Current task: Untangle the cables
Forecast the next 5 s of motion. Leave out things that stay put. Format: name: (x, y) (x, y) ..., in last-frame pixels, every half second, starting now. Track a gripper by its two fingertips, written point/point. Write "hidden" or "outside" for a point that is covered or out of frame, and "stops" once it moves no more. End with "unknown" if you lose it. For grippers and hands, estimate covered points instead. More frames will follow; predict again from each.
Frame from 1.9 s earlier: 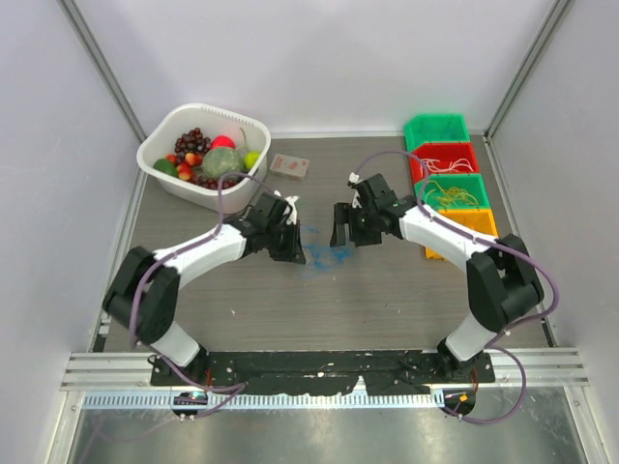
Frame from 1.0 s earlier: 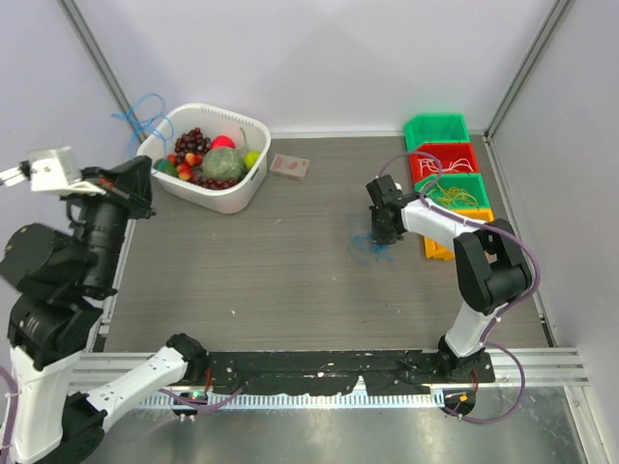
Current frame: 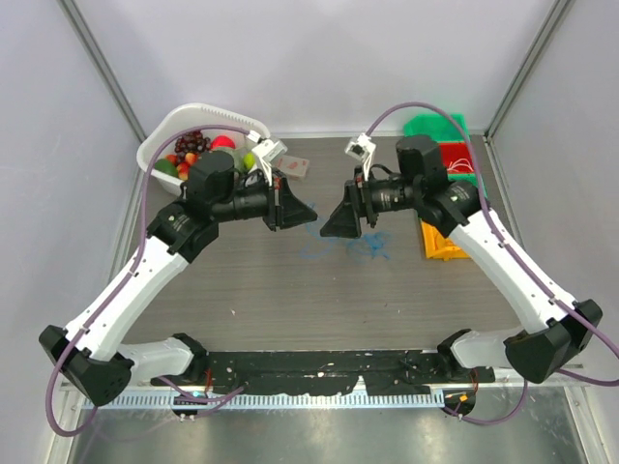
thin blue cable: (315, 237) (352, 211) (376, 191) (434, 151) (439, 123) (441, 107) (437, 110) (438, 130) stops
robot's left gripper: (316, 214)/(316, 214) (326, 210)/(326, 210) (290, 180)/(315, 190) (250, 191)/(283, 200) (263, 207)/(293, 221) (266, 204)/(294, 221) (266, 202)/(296, 220) (267, 202)/(296, 220) (269, 204)/(298, 219) (287, 229)/(308, 231) (294, 244)/(311, 240)
robot's right gripper: (322, 231)/(331, 217) (319, 232)/(322, 228) (331, 204)/(331, 204) (412, 123)/(412, 123) (433, 101)/(433, 101) (436, 82)/(436, 82) (436, 85)/(436, 85) (434, 121)/(439, 124) (431, 129)/(448, 137) (364, 202)/(382, 204) (375, 240)/(383, 242)

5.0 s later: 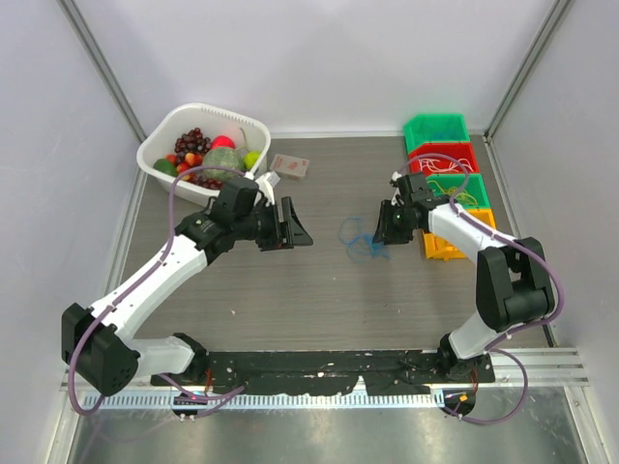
thin blue cable: (364, 239) (355, 237) (337, 211) (331, 193) (372, 149) (428, 111) (441, 113) (445, 100) (449, 89) (441, 110) (438, 128)
thin blue cable: (370, 246) (362, 245) (335, 232) (321, 257) (314, 269) stops
robot's left gripper: (294, 244)/(311, 240) (299, 235)/(312, 232) (296, 202)/(315, 206) (299, 192)/(320, 196) (285, 196)/(307, 200) (267, 220)/(294, 231) (255, 219)/(284, 236) stops
robot's right gripper: (375, 241)/(384, 243) (369, 241)/(369, 241) (340, 196)/(340, 196) (326, 176)/(326, 176) (389, 87)/(389, 87) (449, 74)/(449, 74) (460, 75)/(460, 75) (453, 89)/(453, 89) (476, 36)/(476, 36) (460, 79)/(460, 79) (445, 118)/(447, 120)

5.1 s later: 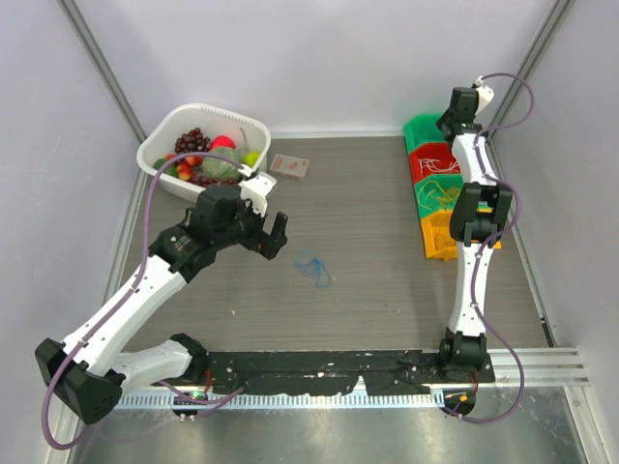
thin blue cable: (314, 269) (314, 269) (314, 269) (314, 269) (314, 259) (312, 247) (316, 238) (306, 223) (346, 176) (413, 123) (438, 120)
robot's left gripper: (257, 220)/(287, 239) (267, 220)/(296, 234) (279, 249)/(299, 250) (291, 259)/(303, 261) (304, 253)/(304, 253) (298, 242)/(299, 242) (302, 230)/(302, 230) (271, 218)/(271, 218) (270, 208)/(277, 208) (262, 213)/(286, 217) (255, 207)/(281, 218)
robot's right gripper: (443, 121)/(447, 124) (442, 118)/(464, 132) (343, 234)/(358, 234) (335, 276)/(343, 276) (327, 275)/(341, 276) (319, 264)/(335, 264) (313, 249)/(326, 250) (328, 234)/(328, 234) (356, 193)/(356, 193) (425, 116)/(425, 116) (456, 133)/(456, 133)

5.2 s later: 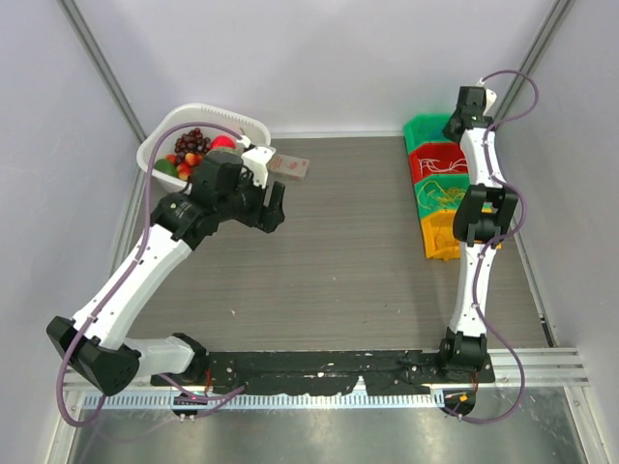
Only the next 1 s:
robot's right gripper: (449, 135)/(451, 137) (444, 128)/(461, 136) (406, 150)/(430, 156)

